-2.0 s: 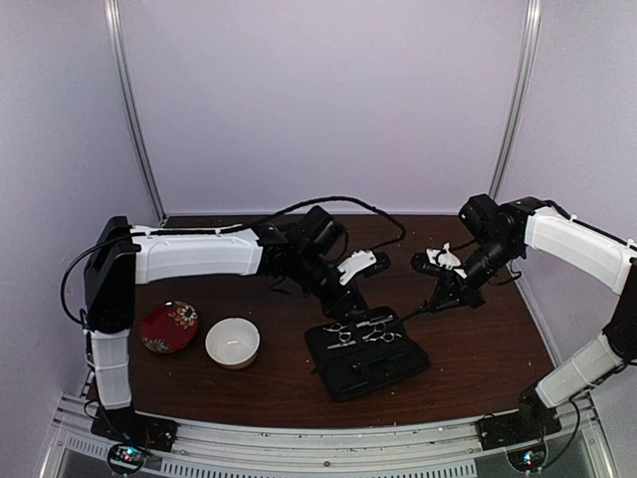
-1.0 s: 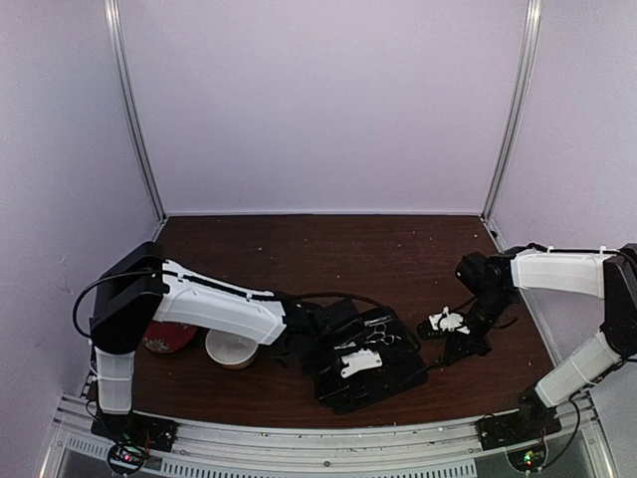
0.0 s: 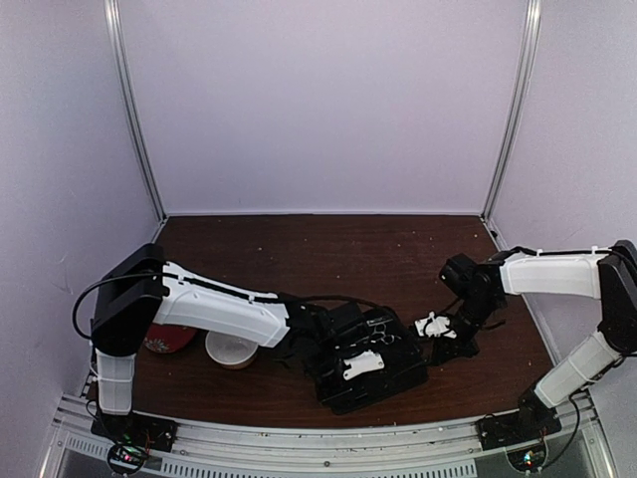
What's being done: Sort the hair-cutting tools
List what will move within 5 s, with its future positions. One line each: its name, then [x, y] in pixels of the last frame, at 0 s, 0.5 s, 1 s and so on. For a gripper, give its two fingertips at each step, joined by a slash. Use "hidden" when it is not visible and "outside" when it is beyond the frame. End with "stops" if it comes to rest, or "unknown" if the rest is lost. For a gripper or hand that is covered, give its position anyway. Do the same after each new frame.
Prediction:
thin black hair clip: [408, 371] [400, 373] [393, 373] [390, 372] [388, 371] [385, 371] [381, 372] [375, 372] stops
robot's left gripper: [350, 404]/[350, 405] [348, 399]/[348, 400] [344, 395]/[345, 396] [327, 381]/[331, 390] [318, 384]/[319, 385] [320, 391]/[321, 391] [321, 391]/[321, 392] [321, 391]/[322, 392] [321, 391]/[322, 392] [318, 365]/[323, 370] [307, 298]/[320, 305]
robot's right gripper: [433, 364]/[433, 363] [427, 368]/[425, 364] [418, 370]/[417, 368] [413, 372]/[411, 368] [410, 371]/[410, 368] [409, 371]/[409, 369] [406, 377]/[406, 374] [398, 383]/[398, 379] [397, 388]/[396, 379] [411, 378]/[409, 365] [412, 368]/[410, 353]

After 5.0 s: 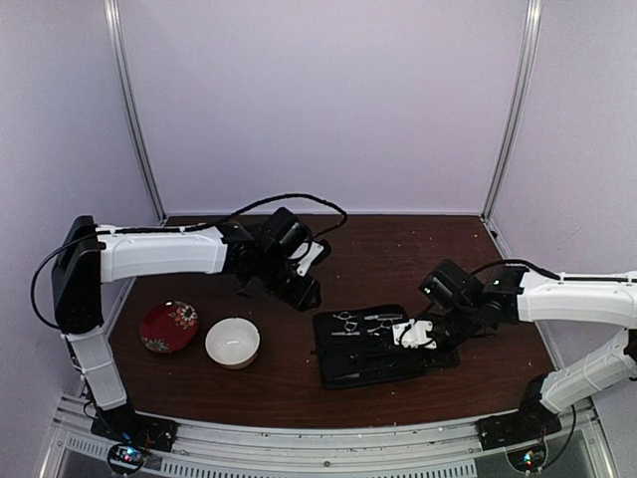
black zippered tool case: [367, 347] [367, 347] [367, 348] [367, 347] [369, 344] [372, 342] [372, 345] [371, 344] [369, 344] [364, 353] [360, 361]
robot's left gripper: [307, 298]/[320, 305] [317, 301]/[328, 308] [319, 311]/[325, 315] [323, 314]/[324, 314] [332, 291]/[332, 292] [336, 300]/[336, 301] [335, 301]/[335, 302] [333, 302]/[333, 302] [332, 300]/[332, 301] [299, 286]/[317, 305] [304, 329]/[325, 343]
robot's right gripper: [412, 368]/[410, 353] [409, 372]/[407, 356] [407, 377]/[405, 363] [406, 377]/[403, 363] [419, 306]/[421, 288] [404, 310]/[405, 294] [398, 314]/[398, 299] [403, 307]/[402, 289] [400, 323]/[397, 308] [401, 380]/[392, 360] [393, 373]/[390, 346]

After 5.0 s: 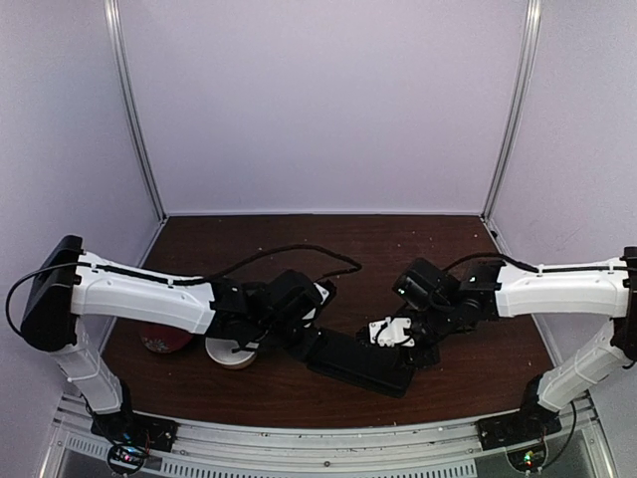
black zippered tool case: [360, 361] [359, 359] [378, 343] [389, 340] [389, 340] [389, 339] [386, 336] [381, 335] stops
robot's left gripper: [304, 327]/[325, 342] [312, 347]/[326, 352] [335, 345]/[344, 348] [331, 314]/[342, 324] [323, 326]/[329, 334] [335, 329]/[337, 334] [334, 331]/[335, 332] [321, 338]/[321, 339] [331, 356]/[332, 356] [324, 352]/[324, 352] [313, 327]/[314, 328]
robot's right gripper: [395, 370]/[392, 344] [388, 386]/[385, 361] [419, 349]/[420, 327] [407, 307]/[419, 269] [390, 366]/[387, 323] [381, 363]/[377, 330] [375, 352]/[373, 329] [369, 345]/[368, 326] [370, 349]/[370, 322] [407, 344]/[410, 304] [404, 355]/[405, 316]

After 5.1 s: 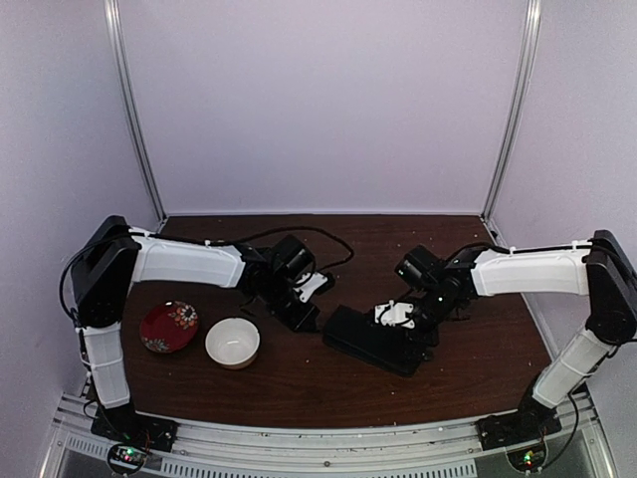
black zippered tool case: [375, 341] [367, 344] [367, 344] [365, 343] [352, 329] [357, 327] [377, 338] [378, 337] [379, 337] [372, 337] [371, 338]
robot's left gripper: [312, 328]/[312, 329] [311, 320]/[312, 320] [313, 319]/[313, 319] [314, 319]/[314, 320] [294, 336]/[295, 337] [296, 310]/[305, 316] [316, 314]/[324, 325] [327, 323]/[332, 333] [332, 323]/[332, 323] [323, 343]/[323, 344] [322, 354]/[323, 355]
robot's right gripper: [401, 363]/[400, 325] [404, 349]/[401, 308] [407, 374]/[397, 336] [391, 389]/[373, 355] [362, 365]/[356, 344] [381, 372]/[374, 351] [416, 381]/[404, 352] [416, 382]/[403, 353] [415, 382]/[403, 353] [406, 377]/[398, 350] [400, 370]/[397, 349]

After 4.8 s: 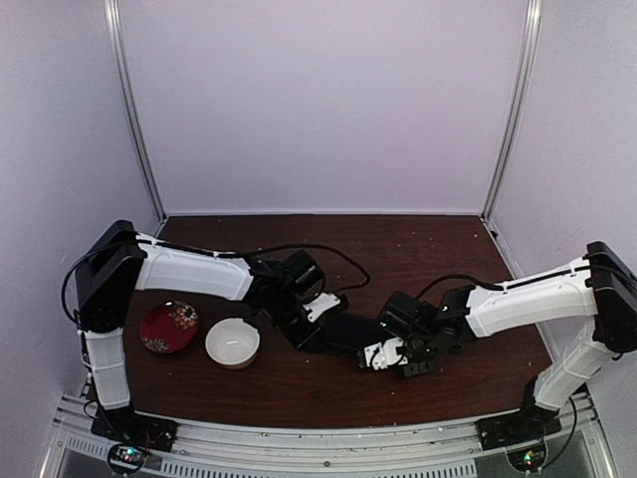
black zippered tool case: [368, 338] [374, 338] [373, 338] [375, 337] [377, 334] [378, 334] [380, 334] [386, 335] [390, 336] stops
robot's left gripper: [321, 351]/[322, 351] [323, 331]/[324, 332] [326, 328]/[327, 328] [324, 329]/[324, 329] [322, 333]/[323, 333] [322, 331]/[322, 331] [329, 335]/[330, 335] [334, 345]/[341, 351] [335, 342]/[342, 350] [337, 335]/[342, 339] [334, 337]/[334, 337]
robot's right gripper: [401, 371]/[397, 349] [404, 382]/[396, 349] [359, 360]/[358, 327] [350, 343]/[351, 329] [351, 342]/[351, 331] [354, 342]/[355, 331] [360, 346]/[361, 332] [370, 342]/[371, 315] [397, 347]/[397, 318] [403, 334]/[406, 306] [411, 342]/[412, 300]

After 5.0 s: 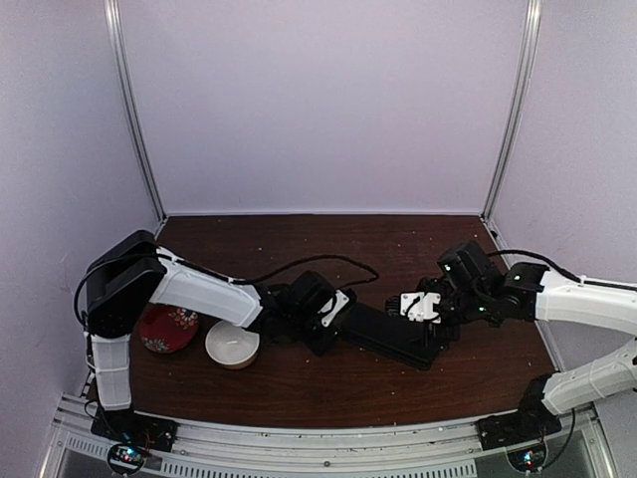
black zippered tool case: [391, 336] [352, 331] [356, 333] [360, 336] [352, 330] [348, 328] [347, 326] [337, 323] [340, 322] [336, 321] [335, 319]
robot's left gripper: [334, 337]/[334, 337] [298, 319]/[299, 320] [308, 312]/[308, 312] [324, 317]/[324, 318] [311, 324]/[312, 324] [320, 347]/[320, 347] [316, 336]/[317, 337] [313, 320]/[314, 320] [315, 326]/[315, 327] [311, 328]/[312, 328] [300, 349]/[301, 349]
robot's right gripper: [411, 342]/[412, 300] [426, 363]/[418, 325] [390, 368]/[376, 331] [378, 377]/[365, 339] [361, 372]/[353, 346] [354, 363]/[349, 338] [385, 371]/[376, 327] [360, 369]/[354, 331] [329, 376]/[325, 345] [323, 354]/[324, 342] [321, 355]/[323, 343]

